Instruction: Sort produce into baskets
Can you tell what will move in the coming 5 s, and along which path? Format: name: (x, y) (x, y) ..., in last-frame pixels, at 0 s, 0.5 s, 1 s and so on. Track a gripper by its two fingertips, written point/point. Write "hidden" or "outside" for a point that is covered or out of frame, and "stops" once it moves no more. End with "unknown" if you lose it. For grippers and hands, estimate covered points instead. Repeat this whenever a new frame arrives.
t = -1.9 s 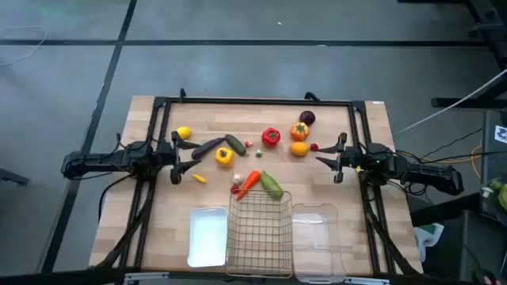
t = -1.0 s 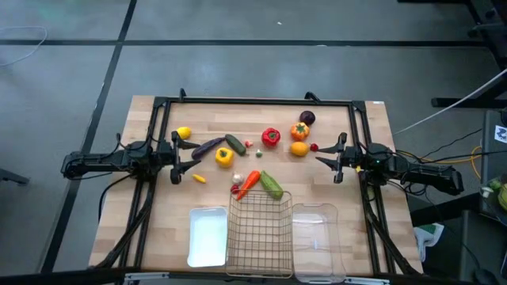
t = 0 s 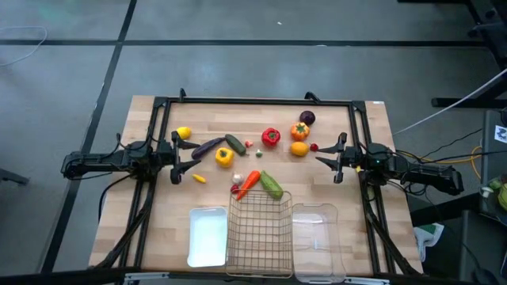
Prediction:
robot's left gripper: (200, 147)/(201, 161) (200, 147)/(201, 161) (200, 147)/(201, 161) (200, 147)/(201, 161) (199, 141)/(201, 156) (198, 138)/(200, 154) (197, 138)/(200, 151) (198, 139)/(199, 149) (198, 135)/(197, 144) (210, 129)/(216, 143) (216, 131)/(225, 146)

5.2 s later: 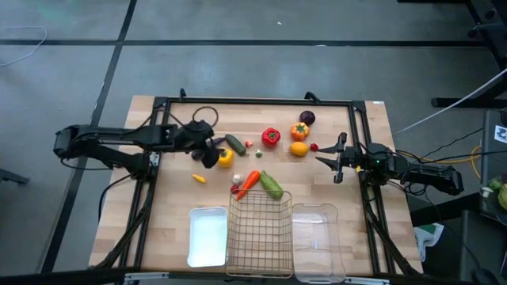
yellow bell pepper: (225, 158) (225, 158) (225, 158) (226, 157) (228, 154) (231, 153) (228, 150) (229, 150) (238, 142) (250, 149) (257, 179)
robot's left gripper: (215, 136)/(224, 150) (217, 144)/(226, 159) (218, 145)/(226, 159) (218, 145)/(227, 160) (220, 148)/(229, 163) (224, 146)/(232, 160) (224, 142)/(232, 157) (225, 145)/(232, 157) (234, 136)/(241, 150) (250, 139)/(257, 153) (254, 175)/(257, 191)

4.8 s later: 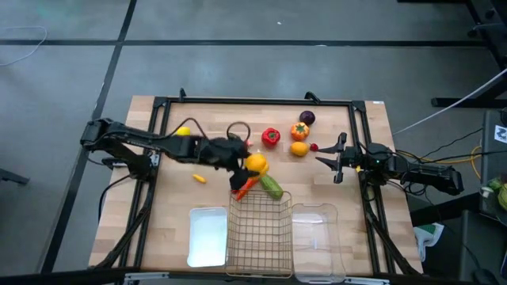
yellow bell pepper: (256, 165) (257, 200) (259, 210) (258, 210) (259, 209) (260, 207) (254, 207) stops
robot's left gripper: (255, 159)/(259, 174) (257, 193)/(259, 210) (258, 202)/(260, 220) (259, 202)/(259, 220) (259, 199)/(260, 220) (259, 197)/(260, 219) (263, 179)/(264, 200) (262, 153)/(267, 173) (260, 139)/(268, 158) stops
robot's right gripper: (316, 157)/(317, 151) (316, 157)/(317, 151) (316, 157)/(317, 151) (316, 157)/(317, 151) (316, 157)/(317, 151) (316, 157)/(317, 151) (316, 157)/(317, 151) (316, 159)/(316, 153) (319, 155)/(319, 150) (320, 148)/(322, 137) (313, 148)/(317, 134)

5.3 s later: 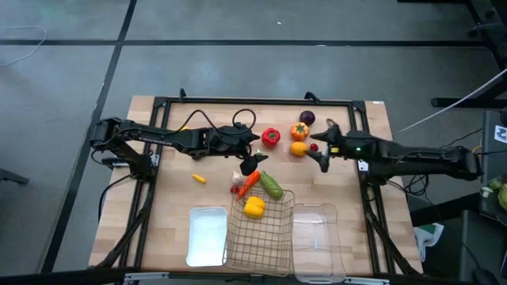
orange oval fruit: (299, 149) (299, 149) (299, 149) (298, 148) (295, 146) (292, 142) (295, 158) (303, 191) (310, 221) (310, 224) (310, 226)
robot's right gripper: (304, 151)/(309, 137) (298, 154)/(304, 140) (298, 156)/(304, 143) (300, 157)/(304, 146) (298, 155)/(301, 147) (294, 150)/(297, 142) (298, 166)/(300, 156) (313, 207)/(312, 196) (317, 230)/(315, 218) stops

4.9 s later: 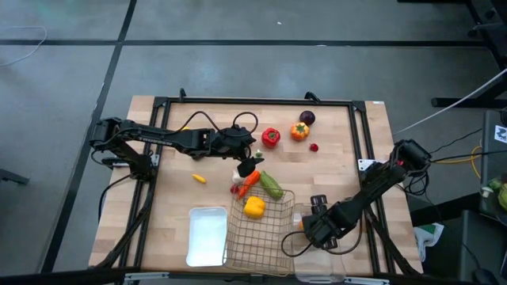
robot's left gripper: (256, 141)/(263, 159) (256, 141)/(263, 159) (256, 141)/(263, 159) (256, 141)/(263, 159) (249, 138)/(256, 156) (224, 127)/(234, 143) (208, 123)/(219, 138) (201, 133)/(212, 147) (201, 139)/(211, 153) (200, 142)/(209, 154) (208, 147)/(214, 152)
robot's right gripper: (316, 229)/(314, 218) (317, 232)/(314, 215) (318, 235)/(314, 217) (320, 239)/(316, 221) (322, 231)/(318, 213) (318, 222)/(313, 203) (310, 197)/(306, 178) (303, 176)/(300, 158) (295, 166)/(294, 148) (293, 167)/(291, 148) (300, 167)/(298, 148)

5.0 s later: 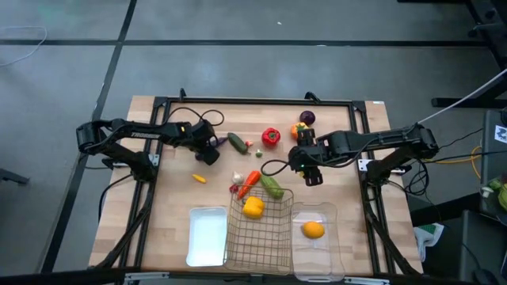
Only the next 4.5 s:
purple eggplant: (211, 148) (222, 142) (239, 155) (248, 188) (255, 209) (258, 212) (258, 210) (260, 219) (262, 231) (264, 242)
robot's left gripper: (208, 147)/(214, 152) (220, 142)/(225, 147) (241, 148)/(244, 154) (249, 189)/(249, 197) (256, 210)/(255, 220) (257, 210)/(256, 220) (258, 207)/(257, 217) stops
robot's right gripper: (300, 167)/(298, 148) (301, 167)/(298, 148) (301, 167)/(298, 148) (301, 167)/(298, 148) (301, 167)/(298, 148) (301, 167)/(298, 148) (301, 167)/(298, 148) (301, 167)/(298, 148) (301, 157)/(300, 139) (292, 140)/(294, 122)

